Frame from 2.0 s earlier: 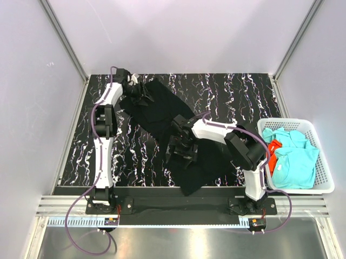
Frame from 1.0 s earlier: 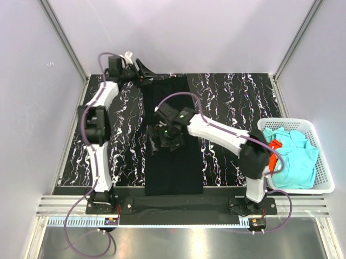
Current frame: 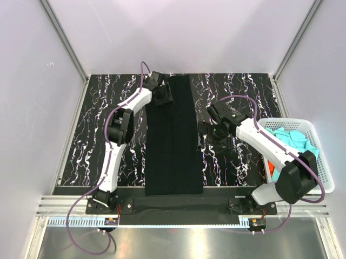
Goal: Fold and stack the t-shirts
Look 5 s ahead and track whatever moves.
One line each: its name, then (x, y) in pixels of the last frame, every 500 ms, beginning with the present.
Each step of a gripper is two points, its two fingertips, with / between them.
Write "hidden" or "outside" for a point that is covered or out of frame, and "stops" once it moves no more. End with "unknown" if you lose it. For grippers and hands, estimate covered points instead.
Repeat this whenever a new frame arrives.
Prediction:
black t-shirt: (173, 138) (172, 133) (172, 133) (172, 133) (172, 133) (172, 132) (172, 126) (172, 112) (171, 110) stops
left gripper: (165, 104)/(173, 101) (163, 102)/(170, 100) (146, 151)/(154, 149) (145, 168)/(152, 167) (145, 183)/(150, 181) (148, 184)/(151, 182) (148, 168)/(150, 166) (150, 127)/(152, 126) (149, 119)/(151, 118) (149, 121)/(152, 120) (150, 129)/(153, 127)
right gripper: (199, 149)/(217, 152) (198, 145)/(217, 147) (195, 165)/(206, 167) (197, 172)/(206, 175) (198, 178)/(206, 182) (197, 179)/(201, 182) (194, 162)/(196, 163) (194, 121)/(197, 122) (193, 116)/(195, 117) (191, 117)/(194, 119) (189, 124)/(193, 125)

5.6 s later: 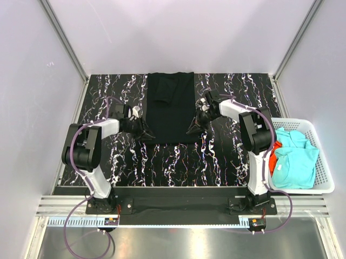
black t-shirt: (171, 109) (173, 116) stops
left gripper: (151, 140)/(155, 137) (151, 150)/(154, 148) (152, 133)/(157, 129) (163, 107)/(167, 102) (163, 105)/(168, 101) (162, 111)/(166, 107) (155, 113)/(160, 109) (146, 128)/(152, 124) (147, 159)/(152, 153) (147, 165)/(151, 156) (145, 157)/(149, 151)
right gripper: (187, 133)/(191, 134) (193, 147)/(197, 148) (188, 129)/(192, 133) (174, 99)/(178, 103) (171, 100)/(176, 102) (171, 100)/(176, 102) (173, 100)/(178, 102) (178, 93)/(184, 99) (193, 133)/(202, 138) (197, 154)/(201, 163) (192, 150)/(196, 158)

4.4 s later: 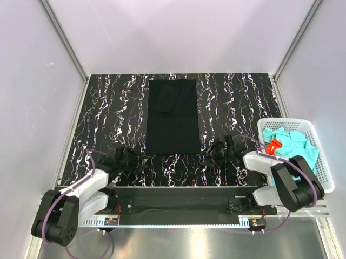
black t-shirt: (173, 118) (173, 118) (173, 118) (173, 119) (175, 127) (176, 135) (177, 125) (174, 117) (175, 114) (175, 112) (177, 110)
left gripper: (148, 166)/(151, 157) (146, 158)/(149, 151) (146, 156)/(149, 151) (146, 155)/(148, 153) (144, 159)/(146, 157) (143, 163)/(145, 161) (147, 130)/(149, 129) (147, 99)/(149, 98) (153, 89)/(155, 87) stops
right gripper: (197, 154)/(202, 163) (193, 151)/(196, 159) (192, 149)/(195, 155) (195, 152)/(197, 154) (196, 161)/(198, 163) (196, 168)/(198, 170) (197, 134)/(199, 136) (196, 109)/(198, 111) (197, 102)/(200, 104) (197, 99)/(199, 101) (198, 92)/(200, 97)

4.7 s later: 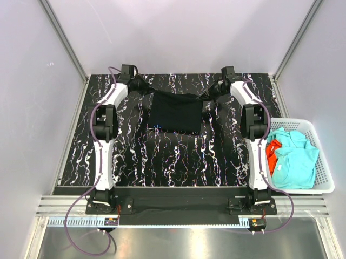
left gripper: (154, 91)/(155, 90) (154, 91)/(155, 89) (158, 93)/(159, 91) (162, 95)/(164, 92) (164, 102)/(167, 99) (164, 118)/(167, 116) (161, 101)/(164, 98) (159, 95)/(162, 91) (159, 97)/(161, 94) (159, 100)/(162, 96) (161, 119)/(164, 116)
right gripper: (196, 98)/(199, 99) (198, 90)/(200, 96) (196, 92)/(198, 96) (193, 94)/(196, 97) (192, 94)/(195, 96) (194, 87)/(197, 91) (203, 83)/(206, 88) (201, 100)/(205, 104) (197, 117)/(202, 120) (199, 110)/(205, 115) (197, 95)/(201, 98)

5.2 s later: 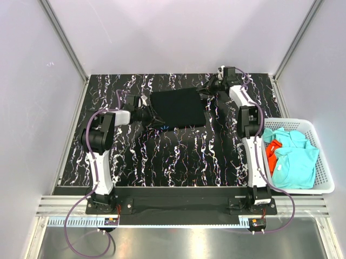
black t-shirt: (178, 109) (175, 112) (173, 115) (172, 117) (171, 118) (193, 111) (222, 102) (245, 94) (255, 90) stops
left gripper: (162, 126)/(165, 123) (160, 129)/(164, 126) (155, 132)/(159, 129) (149, 124)/(152, 121) (147, 129)/(150, 126) (149, 134)/(153, 131) (152, 137)/(155, 134) (157, 138)/(160, 135) (163, 136)/(166, 134) (159, 145)/(165, 140) (150, 162)/(158, 154)
right gripper: (197, 90)/(200, 93) (197, 86)/(200, 92) (194, 89)/(200, 97) (184, 97)/(193, 101) (184, 103)/(190, 104) (207, 94)/(211, 95) (234, 82)/(239, 84) (256, 73)/(260, 75) (261, 75)/(266, 76) (239, 87)/(251, 89) (206, 100)/(219, 103)

